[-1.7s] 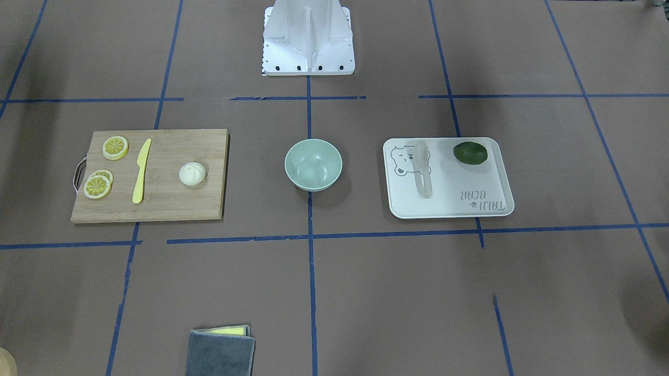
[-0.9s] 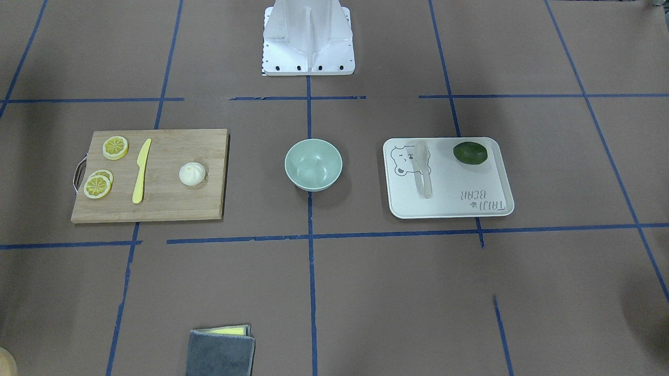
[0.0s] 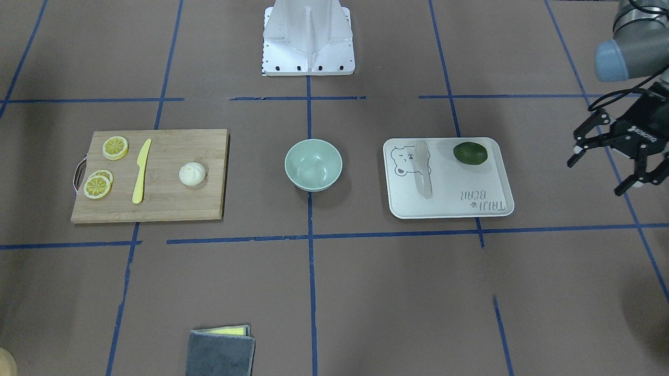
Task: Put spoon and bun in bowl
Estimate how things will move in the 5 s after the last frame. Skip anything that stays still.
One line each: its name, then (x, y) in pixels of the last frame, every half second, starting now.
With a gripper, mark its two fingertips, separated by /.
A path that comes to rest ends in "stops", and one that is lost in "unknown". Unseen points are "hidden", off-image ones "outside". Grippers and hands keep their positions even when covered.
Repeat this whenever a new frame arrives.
white spoon: (422, 167) (422, 167) (422, 167) (422, 167) (422, 167) (422, 167) (418, 167) (412, 168) (397, 169) (363, 171) (329, 174)
robot's left gripper: (613, 195)/(567, 169) (533, 200)/(492, 184) (472, 193)/(436, 189) (445, 184)/(414, 182) (442, 184)/(414, 183) (437, 184)/(415, 183) (433, 185)/(418, 184) (426, 183)/(419, 183) (399, 183)/(393, 184) (357, 189)/(351, 191) (334, 187)/(329, 190)

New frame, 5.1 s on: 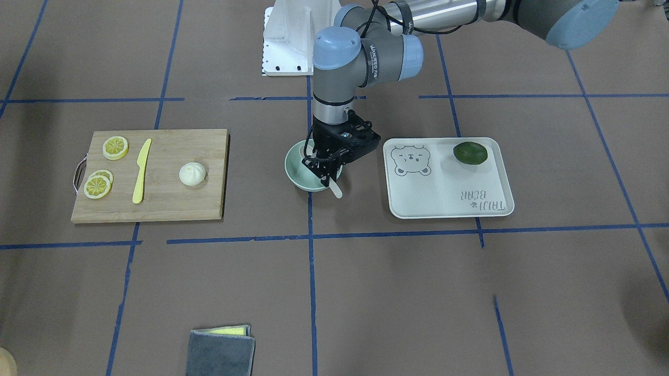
robot's left gripper: (332, 185)/(327, 188) (332, 182)/(326, 186) (337, 176)/(323, 181) (392, 162)/(352, 160) (513, 175)/(465, 165) outside/(632, 170) outside outside stops
robot's right gripper: outside outside outside outside outside (24, 135)/outside (104, 144)/(59, 157) (169, 158)/(127, 167) (200, 168)/(160, 177) (205, 169)/(170, 177) (203, 171)/(180, 176)

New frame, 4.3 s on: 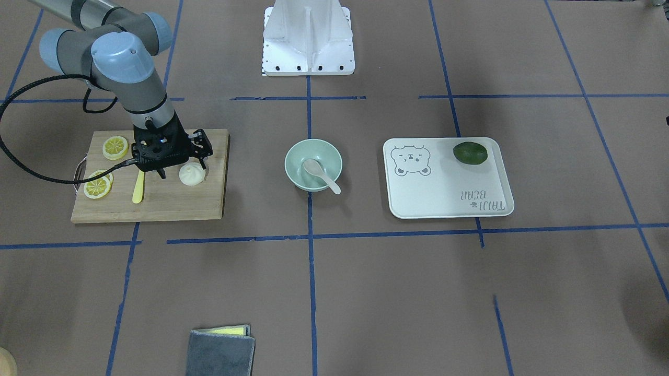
white round bun: (192, 173) (192, 173) (197, 172) (213, 170) (289, 160) (309, 161) stops
robot's right gripper: (204, 169)/(166, 178) (206, 168)/(173, 176) (197, 173)/(190, 174) (229, 164)/(224, 165) (300, 154)/(297, 154) (314, 162)/(311, 162) (325, 162)/(307, 162) (308, 171)/(269, 174) (185, 186)/(137, 198) (10, 186)/outside outside

